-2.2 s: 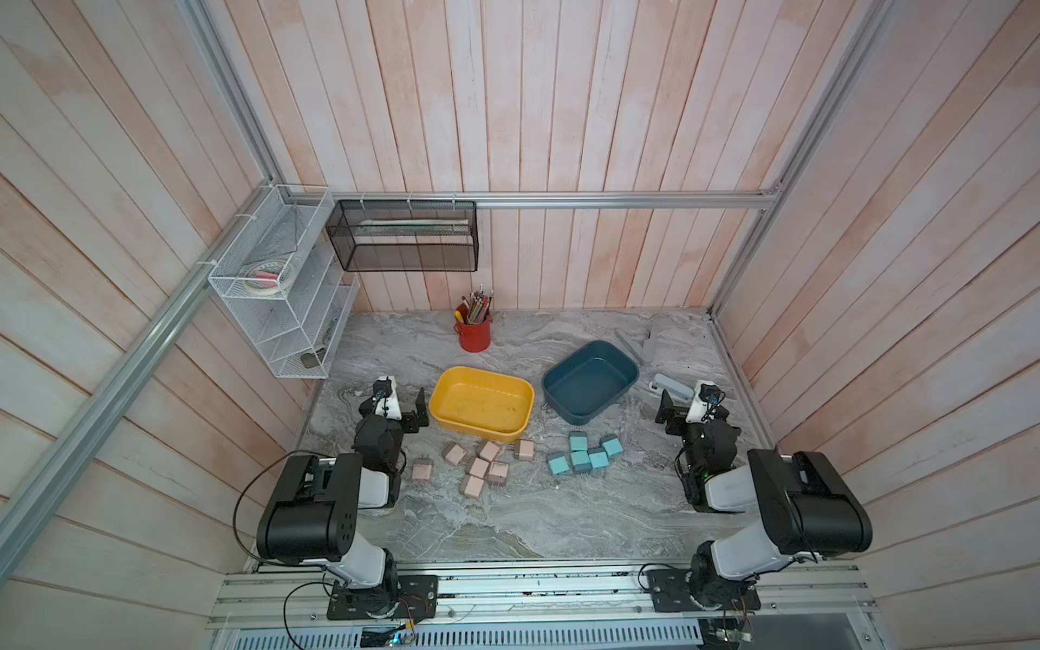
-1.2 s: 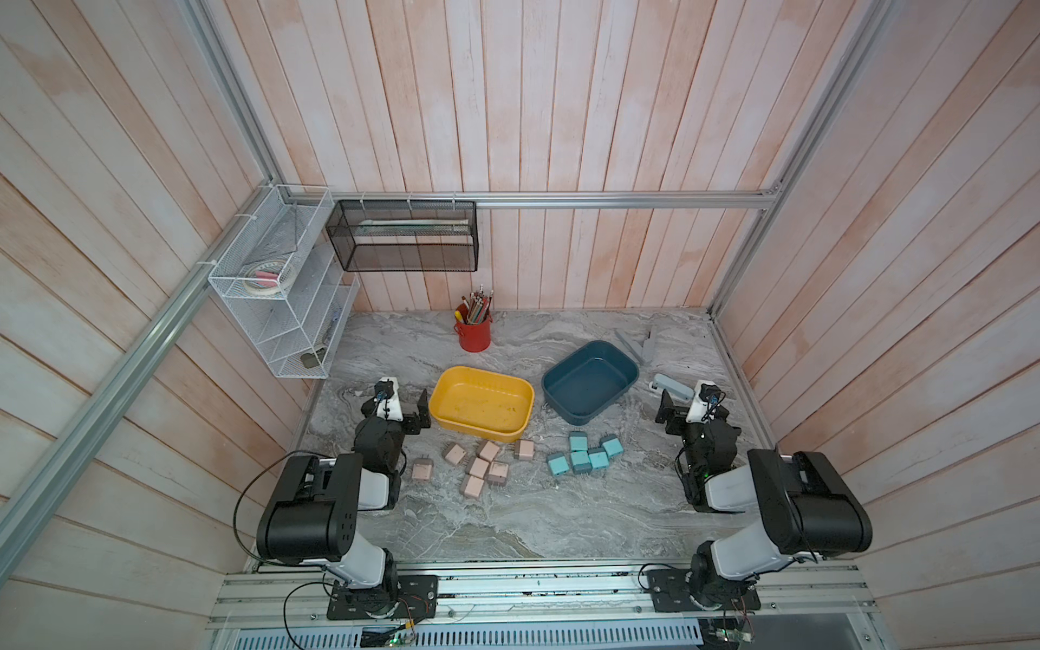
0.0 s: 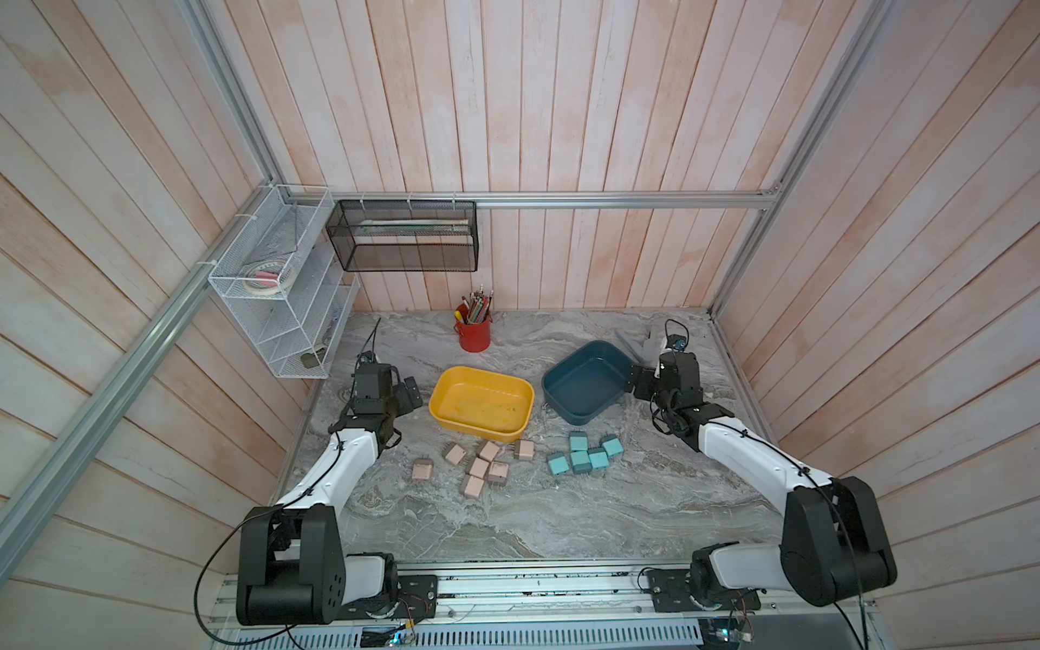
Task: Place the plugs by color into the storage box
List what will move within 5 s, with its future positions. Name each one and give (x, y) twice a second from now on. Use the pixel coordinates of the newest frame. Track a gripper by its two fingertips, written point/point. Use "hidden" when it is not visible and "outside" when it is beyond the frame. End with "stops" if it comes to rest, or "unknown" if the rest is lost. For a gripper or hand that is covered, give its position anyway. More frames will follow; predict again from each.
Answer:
teal plug: (611, 445) (611, 445) hidden hidden hidden hidden hidden hidden hidden (590, 391) (585, 390)
robot's left gripper: (374, 401)/(412, 387) (401, 425)/(437, 408) (407, 428)/(442, 409) (409, 439)/(443, 418) stops
robot's right gripper: (630, 369)/(667, 377) (605, 419)/(629, 422) (599, 443)/(621, 446) (600, 439)/(619, 441) (609, 439)/(627, 442) (605, 442)/(630, 448) (612, 442)/(628, 446) (613, 419)/(629, 422) (593, 383)/(609, 385) (579, 387)/(593, 387) (570, 384)/(589, 384)

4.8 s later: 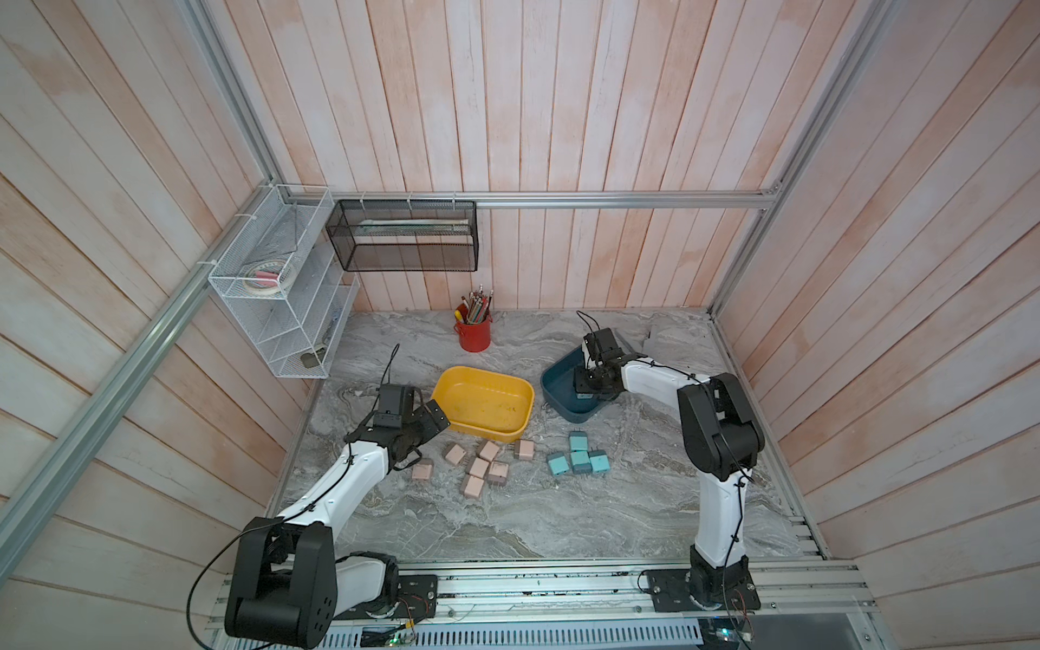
teal plug: (600, 463) (600, 463) (600, 463) (600, 463) (600, 464) hidden hidden hidden (619, 377) (609, 380) (608, 379)
robot's right gripper: (574, 384)/(588, 385) (567, 380)/(594, 381) (579, 409)/(608, 409) (585, 459)/(610, 459) (585, 452)/(606, 451) (593, 465)/(614, 464) (594, 460)/(610, 459) (614, 419)/(630, 420) (608, 371)/(622, 371) (599, 376)/(612, 376) (597, 374)/(611, 374)

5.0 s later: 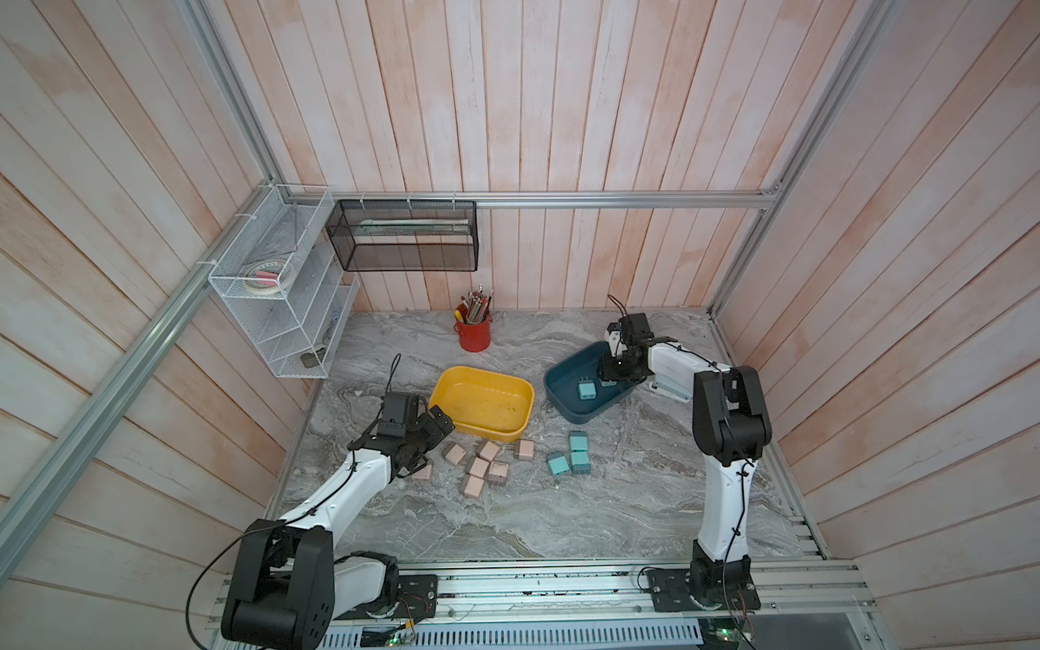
teal plug: (559, 466) (559, 466) (559, 466) (559, 466) hidden hidden hidden hidden hidden (569, 392) (569, 392)
robot's right gripper: (597, 374)/(611, 374) (591, 350)/(620, 349) (554, 421)/(581, 415) (538, 457)/(562, 451) (543, 468)/(564, 463) (541, 421)/(557, 418) (575, 371)/(589, 371) (562, 386)/(576, 386) (557, 393)/(576, 391) (565, 376)/(593, 372) (568, 475)/(599, 472)

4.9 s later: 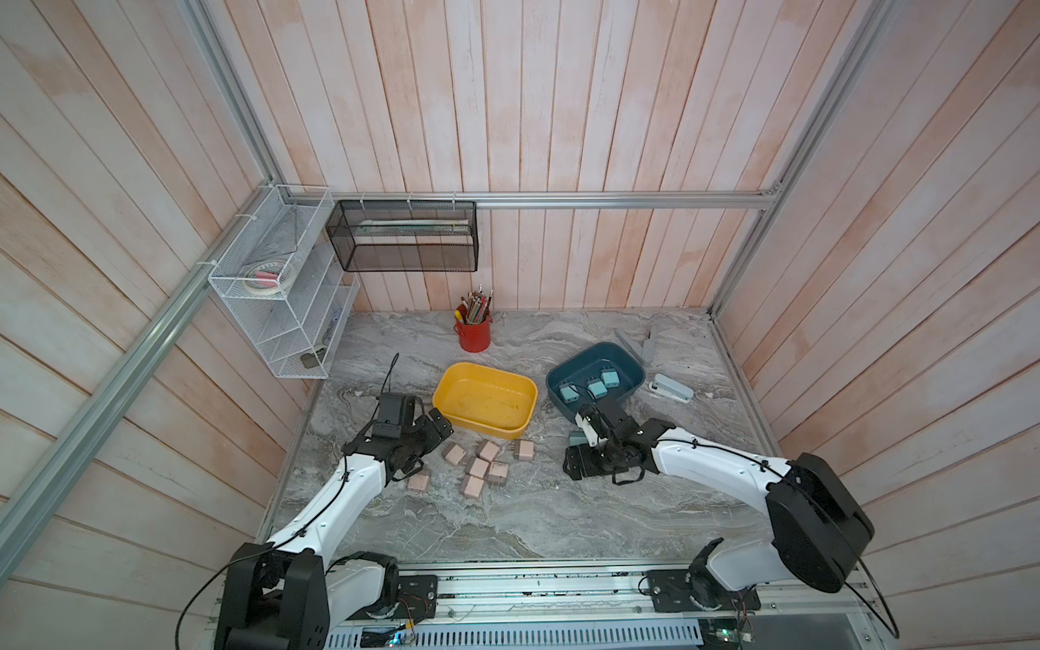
robot's left gripper: (420, 450)/(450, 423) (416, 465)/(447, 438) (416, 471)/(447, 444) (418, 459)/(448, 432) (419, 454)/(448, 427) (418, 456)/(447, 429) (418, 456)/(447, 429) (416, 438)/(446, 411) (414, 450)/(444, 422) (419, 457)/(449, 430) (419, 456)/(449, 429)
robot's right gripper: (565, 468)/(595, 464) (565, 462)/(587, 461) (579, 461)/(594, 460) (609, 375)/(624, 377) (595, 360)/(608, 360) (589, 355)/(602, 355) (588, 367)/(608, 367) (576, 347)/(606, 344) (561, 451)/(592, 451) (565, 442)/(594, 444) (560, 441)/(576, 441)

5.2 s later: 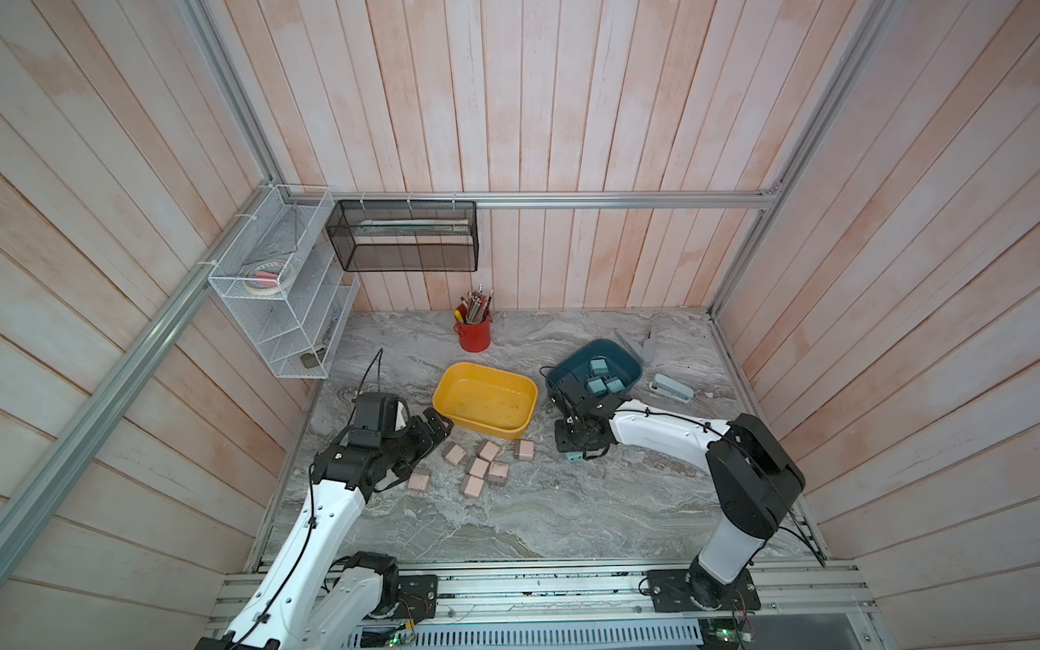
teal plug: (572, 450) (603, 366) (592, 397) hidden hidden hidden hidden hidden hidden hidden hidden
robot's left gripper: (423, 452)/(452, 424) (426, 442)/(453, 414) (427, 438)/(454, 409) (424, 441)/(453, 412) (421, 438)/(453, 411) (420, 427)/(453, 402) (417, 457)/(451, 431) (412, 468)/(447, 442) stops
robot's right gripper: (560, 441)/(576, 440) (590, 355)/(606, 356) (579, 399)/(594, 398) (577, 407)/(591, 406) (567, 388)/(598, 385) (521, 454)/(548, 442) (511, 449)/(536, 436) (505, 451)/(526, 439) (507, 455)/(525, 444) (513, 452)/(527, 444) (522, 455)/(536, 448)

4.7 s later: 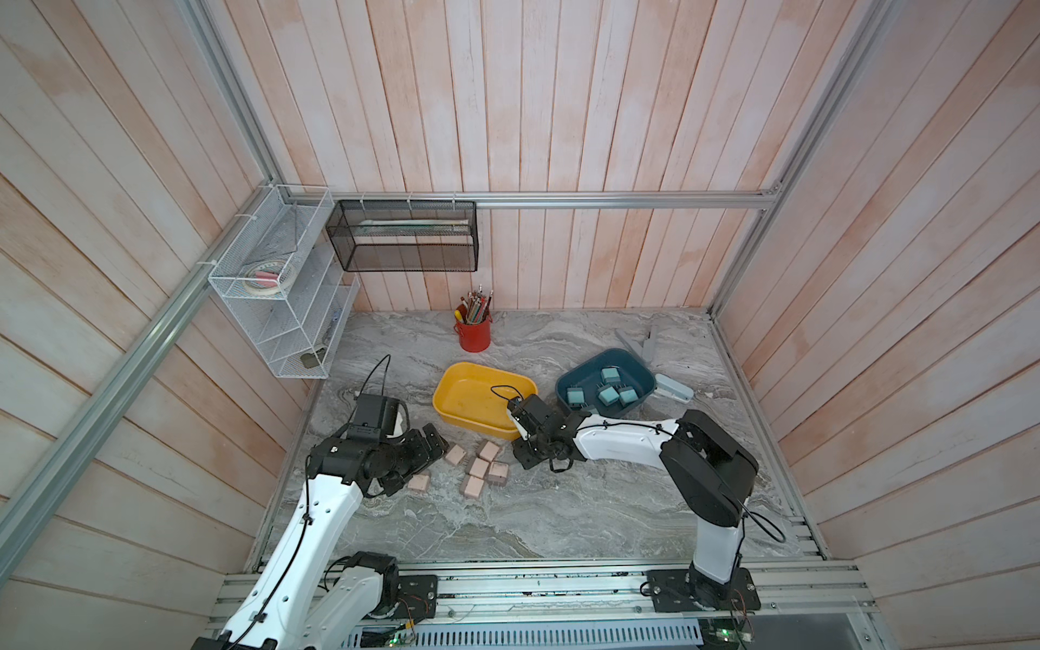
yellow storage box: (484, 400) (484, 400) (484, 400) (497, 396) (509, 406) (515, 409) stops
robot's left gripper: (413, 473)/(448, 446) (416, 475)/(449, 448) (415, 484)/(447, 455) (411, 490)/(443, 459) (411, 492)/(443, 461) (416, 498)/(449, 469) (405, 478)/(443, 459) (404, 481)/(442, 464) (425, 485)/(455, 460) (424, 481)/(453, 457) (432, 479)/(447, 467)
robot's right gripper: (516, 454)/(529, 447) (520, 440)/(534, 433) (508, 371)/(523, 367) (505, 402)/(518, 397) (521, 418)/(535, 413) (519, 419)/(543, 411) (526, 386)/(554, 378) (559, 421)/(586, 414) (551, 413)/(578, 406) (545, 414)/(571, 406) (555, 427)/(581, 420)

